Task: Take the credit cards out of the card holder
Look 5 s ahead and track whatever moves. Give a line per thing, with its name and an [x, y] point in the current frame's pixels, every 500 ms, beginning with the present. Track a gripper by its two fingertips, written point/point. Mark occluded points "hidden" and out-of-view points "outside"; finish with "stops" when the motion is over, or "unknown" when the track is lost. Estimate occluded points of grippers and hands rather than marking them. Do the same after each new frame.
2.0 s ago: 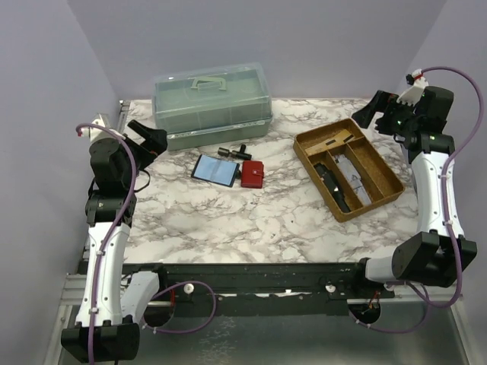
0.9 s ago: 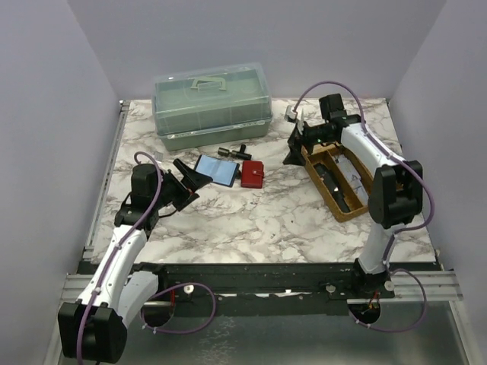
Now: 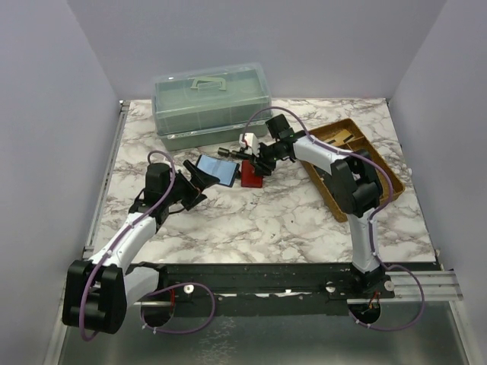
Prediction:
red card holder: [252, 174] [250, 180] [249, 186] [260, 197] [267, 204] [270, 208] stops
left gripper: [186, 162]/[219, 180] [204, 169]/[232, 191] [212, 170]/[241, 192] [213, 172]/[241, 194] [241, 183]/[256, 195] [260, 191]/[266, 196] [265, 195]/[271, 198] [265, 198]/[269, 201] [255, 199]/[258, 203] [255, 199]/[258, 204] [261, 201]/[264, 205]
right gripper: [256, 173]/[268, 175] [257, 179]/[263, 179] [252, 178]/[257, 179] [272, 194]/[276, 195] [288, 203]/[294, 203] [294, 206]/[299, 206] [290, 205]/[295, 204] [286, 204]/[289, 204] [279, 206]/[283, 206] stops

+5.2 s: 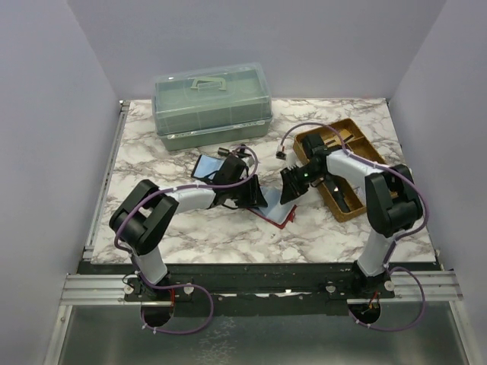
left gripper: [263, 202]/[267, 206] [267, 201]/[271, 206] [262, 195]/[266, 201] [259, 193]/[262, 199] [258, 196]/[262, 202] [259, 198]/[263, 205] [267, 200]/[271, 206] [275, 202]/[279, 207] [277, 199]/[281, 205] [274, 198]/[278, 203] [263, 198]/[267, 203]
right gripper: [281, 203]/[285, 203] [290, 194]/[293, 194] [285, 201]/[288, 202] [282, 206]/[285, 206] [282, 207]/[285, 207] [282, 208]/[285, 207] [283, 207]/[286, 206] [286, 200]/[290, 200] [288, 197]/[292, 197] [286, 198]/[289, 199] [277, 207]/[281, 208]

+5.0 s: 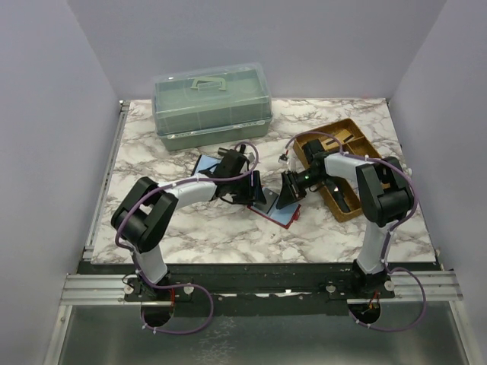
left gripper: [263, 198]/[266, 203] [265, 198]/[268, 204] [267, 202]/[270, 207] [269, 206]/[272, 211] [270, 210]/[273, 215] [272, 213]/[275, 217] [273, 213]/[276, 218] [268, 208]/[271, 213] [268, 201]/[268, 206] [270, 195]/[267, 200] [269, 194]/[266, 199]
right gripper: [276, 208]/[280, 208] [275, 206]/[279, 208] [276, 203]/[281, 206] [277, 199]/[283, 203] [277, 200]/[283, 204] [277, 200]/[282, 203] [278, 199]/[282, 202] [278, 199]/[281, 202] [278, 197]/[281, 200] stops

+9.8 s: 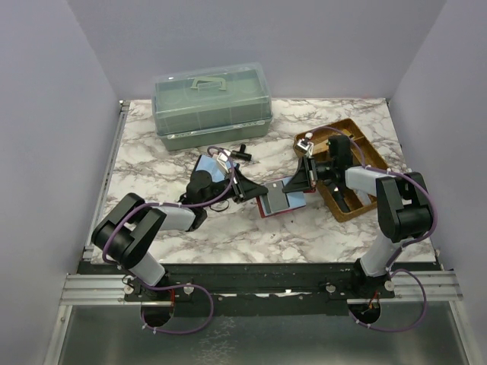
left gripper: [268, 189]/[267, 192] [270, 189]/[269, 192] [272, 190]/[270, 193] [275, 187]/[274, 190] [273, 192]/[271, 195] [270, 192]/[269, 195] [271, 191]/[269, 194] [271, 190]/[270, 193] [272, 189]/[271, 192] [266, 198]/[265, 201] [262, 205]/[261, 209]

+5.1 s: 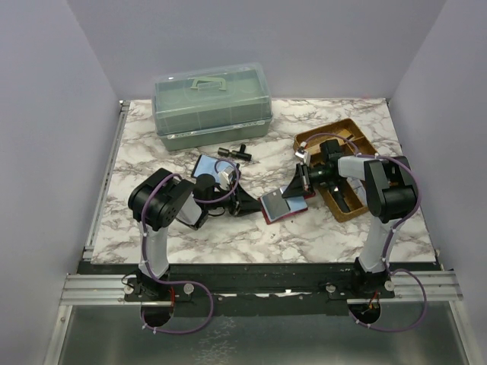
red card holder: [284, 205] [282, 202] [282, 202] [281, 201] [279, 201] [279, 199] [281, 197] stops
left gripper: [263, 205]/[261, 209] [265, 201]/[264, 205] [272, 198]/[270, 202] [268, 197]/[267, 201] [263, 196]/[262, 201] [257, 193]/[253, 200] [252, 192]/[247, 200] [261, 197]/[255, 205] [270, 200]/[265, 207] [269, 203]/[266, 208] [269, 205]/[267, 208]
right gripper: [282, 195]/[285, 198] [279, 193]/[282, 196] [279, 192]/[282, 195] [278, 192]/[281, 195] [277, 192]/[280, 195] [278, 189]/[281, 192] [280, 187]/[283, 190] stops

